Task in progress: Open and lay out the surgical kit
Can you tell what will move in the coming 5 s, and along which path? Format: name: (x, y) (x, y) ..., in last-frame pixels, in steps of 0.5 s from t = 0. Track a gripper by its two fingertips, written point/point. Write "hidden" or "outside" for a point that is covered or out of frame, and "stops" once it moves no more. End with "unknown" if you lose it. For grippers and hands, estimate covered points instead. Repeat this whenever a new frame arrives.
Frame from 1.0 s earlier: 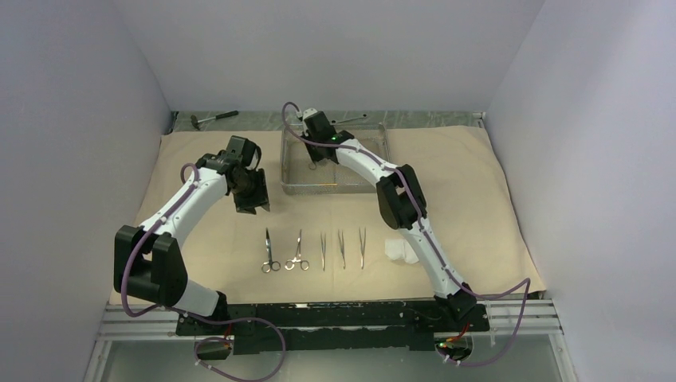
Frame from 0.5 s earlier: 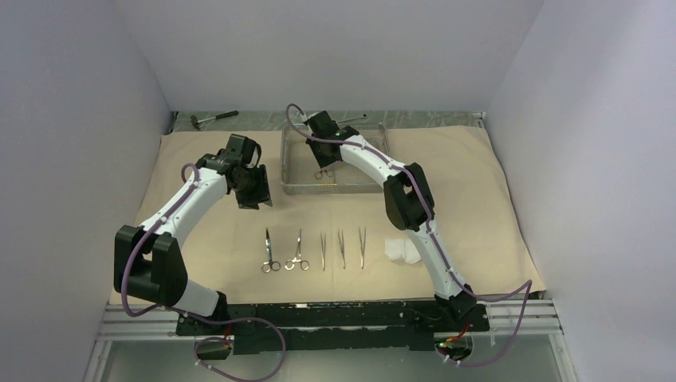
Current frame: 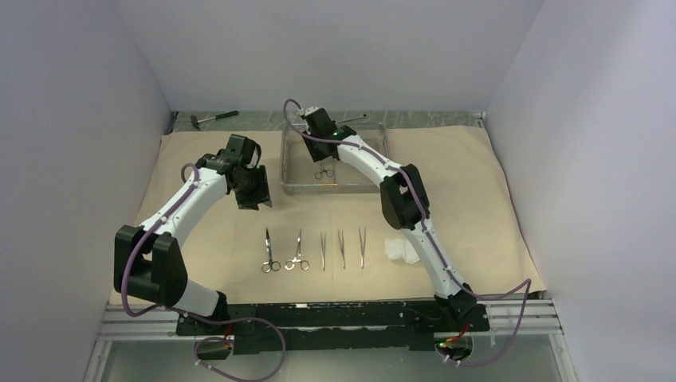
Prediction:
silver ring-handled forceps: (323, 168) (325, 169) (335, 174) (338, 176) (339, 177) (342, 164) (344, 151) (322, 169) (301, 188) (275, 214) (255, 256)
robot's left gripper: (259, 207)/(271, 204) (259, 208)/(271, 205) (259, 209)/(271, 206) (259, 211)/(271, 208) (259, 209)/(273, 206) (271, 181)/(289, 176) (303, 164)/(322, 155) (328, 161)/(336, 155) (328, 164)/(328, 164) (274, 222)/(274, 222) (254, 264)/(254, 264)
robot's right gripper: (315, 157)/(322, 153) (318, 161)/(319, 160) (331, 168)/(332, 167) (333, 172)/(337, 169) (334, 171)/(335, 171) (339, 155)/(340, 155) (343, 141)/(344, 141) (334, 137)/(335, 138) (325, 137)/(340, 141) (337, 133)/(353, 138) (339, 143)/(354, 149)

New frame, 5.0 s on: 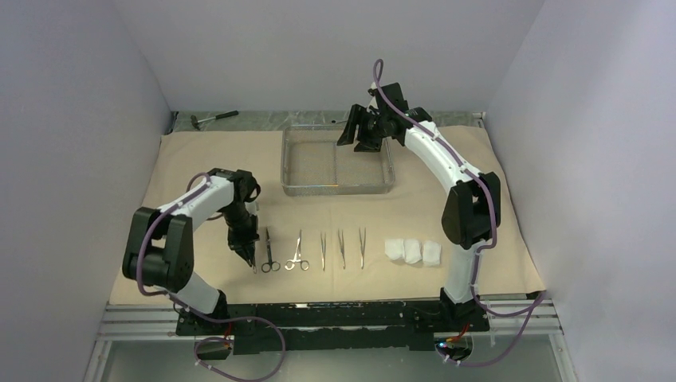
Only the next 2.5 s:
robot's left gripper: (254, 264)/(254, 264) (253, 261)/(253, 261) (236, 255)/(253, 253) (229, 232)/(256, 227) (212, 205)/(246, 196) (154, 215)/(195, 201)
robot's right gripper: (339, 143)/(354, 149) (342, 141)/(358, 147) (344, 138)/(359, 144) (363, 147)/(381, 153) (438, 184)/(468, 195) (513, 195)/(554, 216)

